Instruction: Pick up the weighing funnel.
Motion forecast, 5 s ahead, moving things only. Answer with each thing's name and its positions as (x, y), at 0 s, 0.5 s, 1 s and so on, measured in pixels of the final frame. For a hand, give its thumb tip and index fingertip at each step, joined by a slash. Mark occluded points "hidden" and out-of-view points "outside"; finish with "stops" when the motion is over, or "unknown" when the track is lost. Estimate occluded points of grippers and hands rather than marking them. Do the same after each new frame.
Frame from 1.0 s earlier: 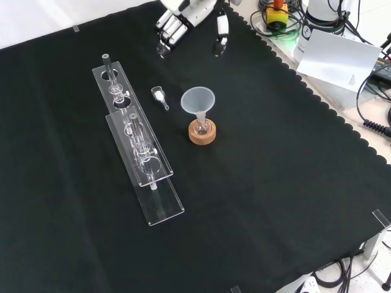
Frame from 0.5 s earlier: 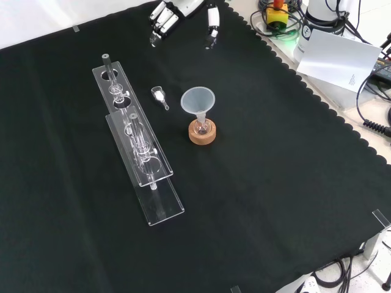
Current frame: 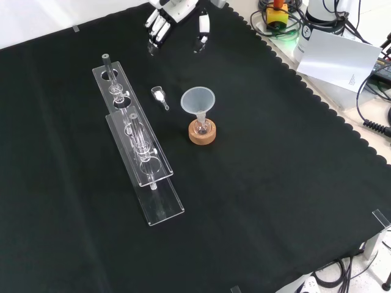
white five-fingered robot hand: (196, 52)/(152, 54) (187, 61)/(145, 65) (178, 69)/(139, 73) (175, 75)/(137, 79) (175, 80)/(139, 84) (174, 84)/(140, 88) (173, 89)/(141, 93) (173, 92)/(144, 97) (171, 94)/(145, 98) (172, 95)/(147, 98) (171, 95)/(148, 99)

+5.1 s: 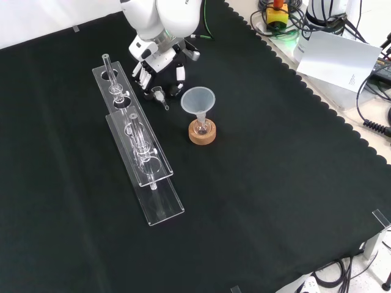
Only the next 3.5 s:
small glass weighing funnel with white powder: (159, 96) (160, 96) (160, 96) (161, 96) (160, 92) (158, 85) (159, 77) (163, 66)
white five-fingered robot hand: (171, 95)/(148, 99) (170, 96)/(150, 99) (170, 96)/(150, 99) (169, 96)/(153, 97) (168, 93)/(152, 91) (167, 88)/(151, 83) (168, 78)/(152, 73) (173, 69)/(155, 63)

